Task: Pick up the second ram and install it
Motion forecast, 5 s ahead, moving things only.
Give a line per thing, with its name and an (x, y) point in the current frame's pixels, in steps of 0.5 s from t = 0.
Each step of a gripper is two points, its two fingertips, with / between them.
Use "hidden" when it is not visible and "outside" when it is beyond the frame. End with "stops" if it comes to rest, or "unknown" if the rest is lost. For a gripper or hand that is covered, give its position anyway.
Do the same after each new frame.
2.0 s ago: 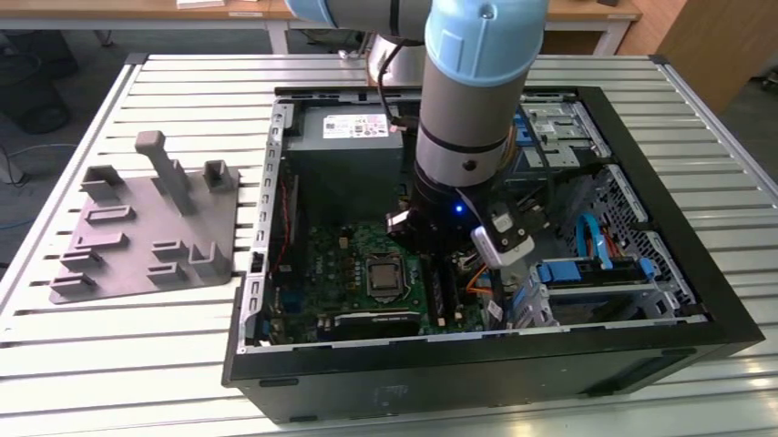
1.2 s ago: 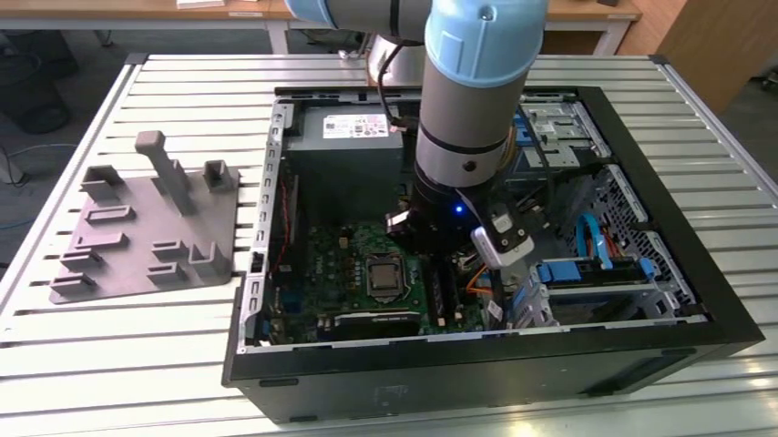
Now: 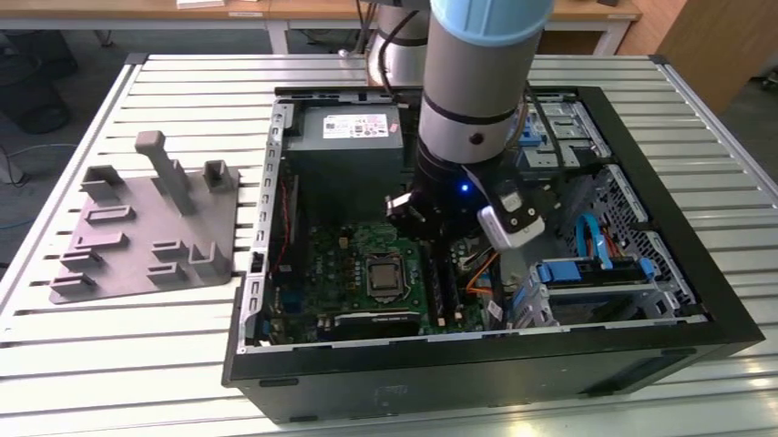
gripper: (446, 256)/(432, 257) (441, 250)/(440, 250) (441, 249)/(441, 249) (441, 249)/(441, 249) (441, 248)/(441, 248) (440, 249)/(440, 249) (438, 245)/(438, 245) (435, 239)/(435, 239) stops

